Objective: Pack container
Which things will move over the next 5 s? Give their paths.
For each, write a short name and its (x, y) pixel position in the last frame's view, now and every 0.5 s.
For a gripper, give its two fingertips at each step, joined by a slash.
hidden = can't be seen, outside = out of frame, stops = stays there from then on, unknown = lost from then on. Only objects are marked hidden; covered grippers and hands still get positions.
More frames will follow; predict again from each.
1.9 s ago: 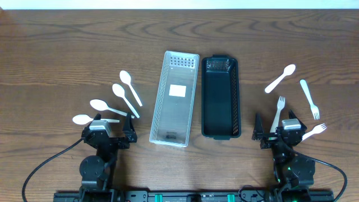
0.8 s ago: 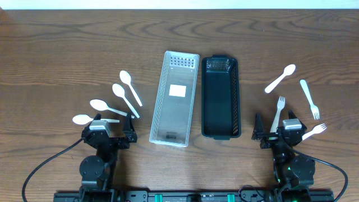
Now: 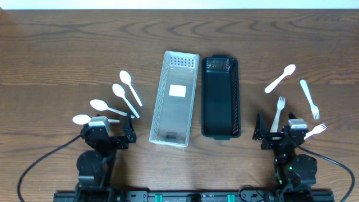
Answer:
clear plastic basket: (174, 99) (174, 99) (174, 99) (175, 99) (177, 99) (180, 100) stops
white plastic spoon: (280, 78) (280, 78) (280, 78) (280, 78) (280, 78) (280, 78) (280, 78) (280, 78) (280, 78) (276, 74) (266, 63)
robot's left gripper: (100, 115)/(128, 113) (100, 101)/(129, 97) (115, 106)/(129, 104) (130, 110)/(131, 110) (154, 115)/(155, 115) (157, 114)/(159, 114) (138, 91)/(158, 90) (126, 84)/(153, 82) stops
robot's right gripper: (260, 113)/(290, 114) (263, 108)/(295, 110) (262, 105)/(272, 106) (250, 112)/(250, 112) (234, 113)/(235, 113) (241, 113)/(243, 113) (260, 62)/(279, 65) (289, 56)/(306, 69) (281, 68)/(295, 80) (280, 76)/(287, 82) (282, 81)/(283, 82)

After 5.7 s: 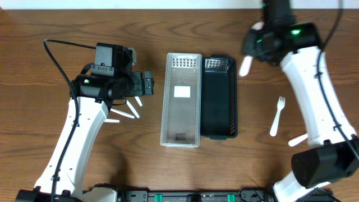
white plastic spoon: (251, 48) (237, 69) (223, 91) (215, 103) stops
white plastic fork: (278, 116) (278, 116) (278, 116) (278, 116) (278, 116) (278, 116) (277, 116) (277, 115) (266, 90) (247, 86) (231, 104)
robot's right gripper: (244, 51)/(245, 52) (212, 99)/(223, 100) (242, 52)/(260, 57) (278, 89)/(295, 97) (277, 103)/(293, 113) (276, 101)/(290, 109) (276, 102)/(289, 109) (280, 104)/(285, 107) (271, 62)/(277, 64) (221, 80)/(227, 80) (213, 80)/(225, 81)

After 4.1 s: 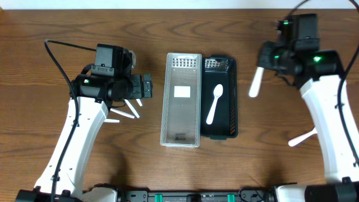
white plastic fork: (260, 74) (243, 91) (226, 108) (224, 111) stops
pale blue plastic fork: hidden hidden hidden hidden hidden (310, 99) (309, 99) (309, 97) (302, 63) (245, 76) (212, 87)
robot's right gripper: (256, 54)/(262, 55) (218, 88)/(223, 88) (220, 63)/(236, 64) (309, 76)/(343, 77) (308, 104)/(334, 105) (300, 110)/(321, 111) (306, 110)/(314, 111) (307, 109)/(312, 110) (297, 62)/(302, 63) (222, 64)/(227, 64) (210, 100)/(221, 100)

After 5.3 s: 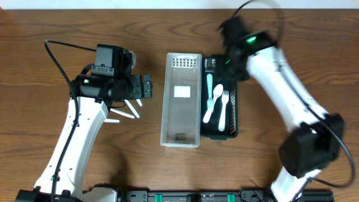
white plastic fork: hidden (307, 135) (307, 135) (307, 135) (307, 135) (298, 116) (286, 91) (260, 83) (222, 104) (218, 113) (218, 113)
robot's left gripper: (124, 88)/(151, 86) (124, 89)/(151, 87) (124, 89)/(151, 87) (124, 89)/(151, 87) (124, 89)/(151, 87) (124, 89)/(151, 87) (119, 89)/(147, 87) (107, 93)/(136, 90) (107, 94)/(136, 90) (107, 92)/(136, 88) (101, 95)/(126, 82)
robot's right gripper: (219, 74)/(231, 75) (329, 66)/(347, 92) (316, 107)/(330, 129) (305, 114)/(320, 134) (312, 120)/(324, 136) (317, 128)/(318, 130) (310, 110)/(312, 112) (253, 63)/(256, 64) (215, 94)/(221, 94) (221, 69)/(239, 71) (278, 55)/(298, 62)

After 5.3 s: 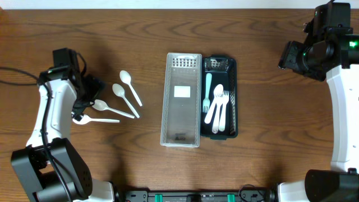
white plastic spoon: (95, 120) (95, 120) (95, 120) (95, 120) (94, 126) (92, 132) (92, 114) (134, 98) (169, 97) (182, 106) (185, 107)
robot's left gripper: (83, 113)/(99, 91) (94, 142)/(102, 118) (91, 142)/(99, 117) (91, 142)/(99, 118) (94, 140)/(99, 125) (96, 134)/(97, 133) (90, 120)/(91, 119) (140, 87)/(141, 87) (185, 107)/(187, 107) (169, 99)/(183, 102) (107, 70)/(130, 65)

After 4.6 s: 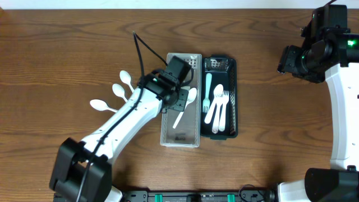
white plastic spoon: (111, 109) (111, 109) (111, 109) (111, 109) (111, 109) (115, 104) (119, 99) (172, 100) (173, 111) stops
robot's left gripper: (167, 97)/(181, 101) (88, 78)/(110, 67) (91, 106)/(105, 90) (102, 110)/(114, 96) (106, 112)/(115, 102) (111, 108)/(111, 108) (119, 93)/(120, 93) (173, 96)/(173, 96) (169, 105)/(182, 107) (119, 63)/(147, 62) (95, 88)/(117, 77)

